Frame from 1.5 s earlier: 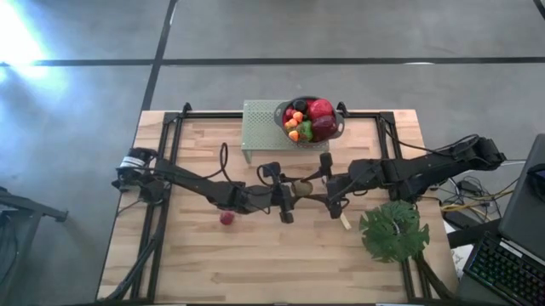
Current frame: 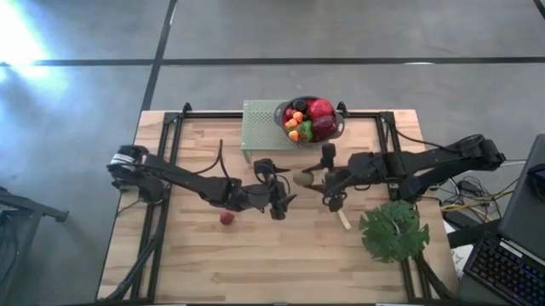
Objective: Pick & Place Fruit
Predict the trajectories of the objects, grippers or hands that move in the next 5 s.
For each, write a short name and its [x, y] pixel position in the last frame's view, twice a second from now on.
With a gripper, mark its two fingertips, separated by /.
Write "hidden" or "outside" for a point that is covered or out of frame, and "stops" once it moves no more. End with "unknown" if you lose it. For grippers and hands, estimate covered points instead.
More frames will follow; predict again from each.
brown kiwi: [303, 178] [308, 151] [313, 123] [315, 110] stops
robot's left gripper: [289, 167]/[296, 191] [281, 167]/[290, 190] [281, 168]/[290, 191] [281, 168]/[290, 191] [281, 168]/[290, 191] [278, 169]/[287, 191] [258, 179]/[264, 202] [237, 194]/[244, 216] [223, 200]/[231, 221] [224, 207]/[230, 228] [228, 208]/[232, 226]
robot's right gripper: [304, 186]/[303, 174] [310, 140]/[312, 128] [313, 121]/[317, 110] [314, 116]/[318, 105] [314, 118]/[319, 104] [314, 117]/[320, 102] [325, 137]/[327, 124] [325, 147]/[326, 135] stops

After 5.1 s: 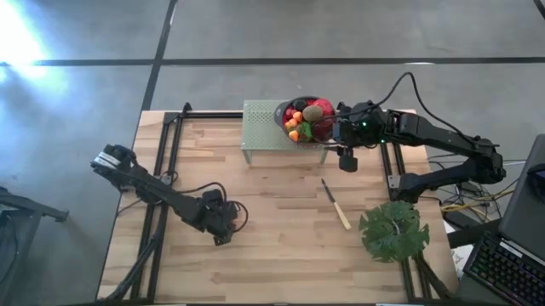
small red fruit: [229, 222] hidden hidden [278, 165] [277, 137] [282, 117] [286, 116] stops
robot's left gripper: [228, 209]/[232, 225] [229, 212]/[231, 223] [249, 204]/[252, 216] [279, 174]/[281, 187] [278, 124]/[283, 136] [278, 108]/[284, 119] [288, 108]/[293, 118] [288, 109]/[293, 120] [286, 109]/[292, 121] [284, 103]/[290, 117] [273, 109]/[280, 123]
robot's right gripper: [325, 148]/[325, 138] [325, 146]/[325, 140] [325, 144]/[325, 139] [328, 132]/[329, 128] [328, 128]/[330, 123] [337, 124]/[338, 118] [344, 118]/[345, 115] [344, 120]/[345, 114] [343, 121]/[345, 113] [344, 122]/[345, 114] [350, 133]/[351, 130]

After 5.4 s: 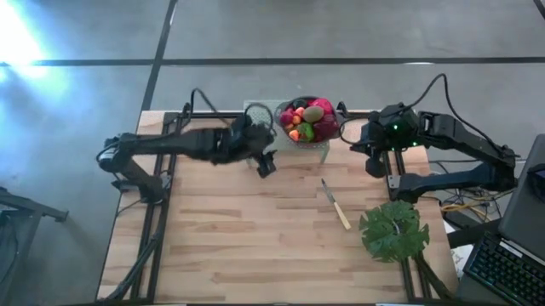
knife with cream handle: [336, 204] [336, 204] [336, 204] [336, 204] [336, 204] [336, 204] [336, 204] [337, 205] [334, 204] [312, 189] [300, 179]
robot's left gripper: [267, 131]/[275, 145] [262, 147]/[271, 161] [254, 149]/[262, 162] [252, 151]/[259, 165] [252, 151]/[259, 165] [252, 151]/[259, 165] [252, 151]/[259, 165] [252, 151]/[259, 165] [252, 151]/[259, 165] [255, 157]/[261, 171] [269, 169]/[271, 185]
robot's right gripper: [351, 147]/[351, 147] [348, 162]/[348, 162] [340, 180]/[340, 180] [341, 193]/[341, 193] [340, 205]/[343, 203] [337, 216]/[342, 208] [336, 214]/[341, 208] [337, 213]/[339, 210] [335, 216]/[336, 214] [321, 202]/[322, 200] [306, 186]/[306, 184]

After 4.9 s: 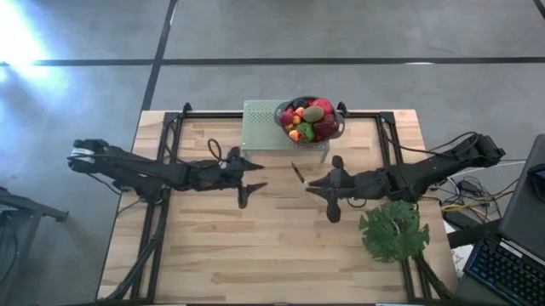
knife with cream handle: [301, 178] [295, 184] [296, 186] [297, 188] [295, 182] [282, 151] [264, 109] [260, 94] [262, 107] [262, 118] [261, 122]
robot's left gripper: [263, 164]/[267, 179] [285, 175]/[285, 192] [301, 183]/[300, 201] [302, 191]/[302, 198] [302, 191]/[301, 198] [294, 169]/[295, 175] [259, 127]/[264, 130] [257, 121]/[262, 123] [258, 132]/[262, 132] [253, 138]/[258, 138] [255, 139]/[260, 139]
robot's right gripper: [308, 188]/[309, 186] [299, 189]/[299, 186] [297, 192]/[297, 190] [297, 192]/[297, 190] [298, 195]/[297, 188] [319, 175]/[322, 160] [362, 132]/[369, 120] [384, 118]/[393, 106] stops

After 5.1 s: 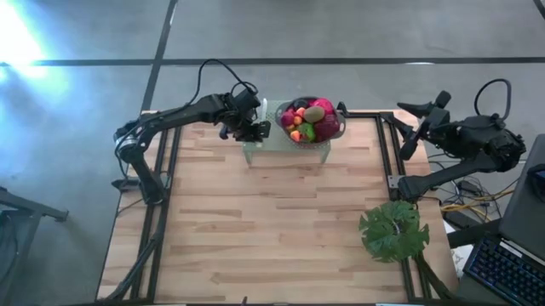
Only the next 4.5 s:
robot's left gripper: [255, 140]/[261, 140] [254, 136]/[262, 136] [226, 120]/[234, 123] [236, 145]/[236, 146] [226, 160]/[227, 160] [219, 166]/[219, 166] [220, 172]/[220, 172] stops
robot's right gripper: [387, 116]/[395, 106] [388, 116]/[394, 107] [380, 124]/[382, 119] [359, 149]/[359, 149] [351, 163]/[351, 163] [350, 167]/[350, 167] [344, 174]/[344, 174] [347, 181]/[347, 181] [345, 183]/[345, 183] [345, 176]/[345, 176]

